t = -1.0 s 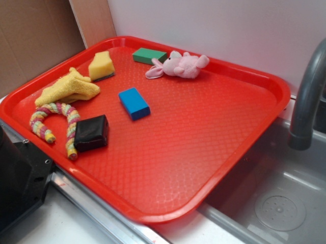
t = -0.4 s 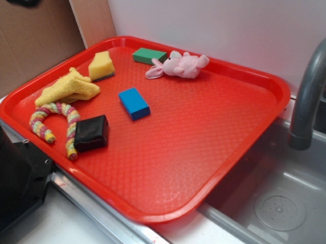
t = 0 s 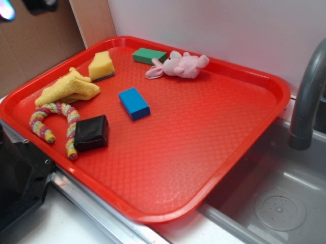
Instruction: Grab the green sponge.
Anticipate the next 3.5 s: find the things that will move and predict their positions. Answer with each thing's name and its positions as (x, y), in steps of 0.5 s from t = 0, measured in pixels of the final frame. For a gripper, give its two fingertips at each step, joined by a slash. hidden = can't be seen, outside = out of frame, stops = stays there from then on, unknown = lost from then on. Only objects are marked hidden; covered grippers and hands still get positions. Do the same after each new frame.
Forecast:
yellow and green sponge: (102, 66) (102, 66) (102, 66) (102, 66) (102, 66) (107, 62) (92, 44) (91, 9)
black robot gripper: (5, 18)/(40, 11) (89, 38)/(126, 38) (99, 45)/(136, 47) (90, 50)/(128, 52) (81, 54)/(119, 57) (93, 62)/(129, 67) (83, 44)/(107, 48) (84, 8)/(113, 10)

